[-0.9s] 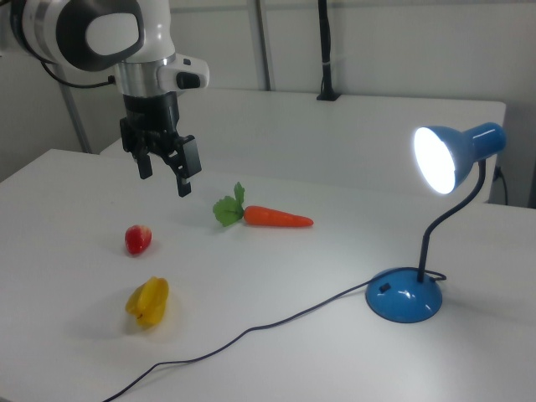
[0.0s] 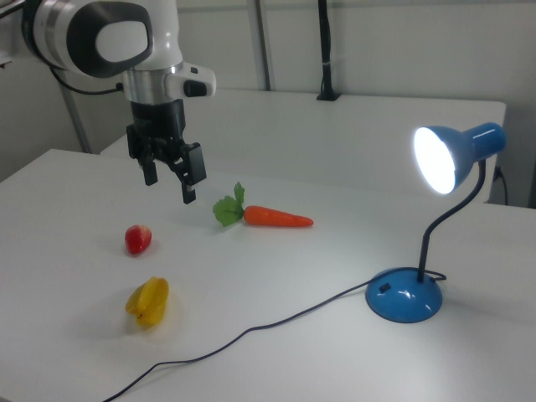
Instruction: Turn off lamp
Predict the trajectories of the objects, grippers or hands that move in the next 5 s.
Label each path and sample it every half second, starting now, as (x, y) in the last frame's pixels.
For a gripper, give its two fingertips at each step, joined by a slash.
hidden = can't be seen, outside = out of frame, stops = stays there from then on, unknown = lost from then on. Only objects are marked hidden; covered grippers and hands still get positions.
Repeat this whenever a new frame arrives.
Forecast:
gripper: (190, 201)/(155, 185) (226, 207)/(210, 197) (256, 208)/(256, 208) (299, 218)/(299, 218) (350, 245)/(349, 245) (368, 262)/(368, 262) (380, 267)/(380, 266) (381, 272)/(380, 272) (381, 277)/(381, 277) (380, 286)/(380, 286) (383, 285)/(382, 285)

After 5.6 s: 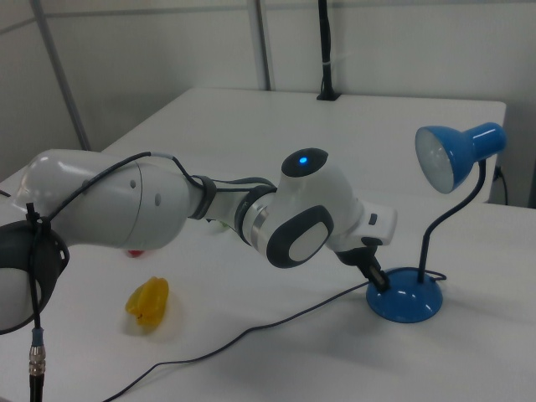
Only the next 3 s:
gripper: (382, 287)/(382, 287) (382, 288)/(381, 288) (381, 289)/(380, 289) (373, 299)/(373, 299) (333, 265)/(332, 265) (252, 225)/(242, 220) (199, 201)/(162, 189)

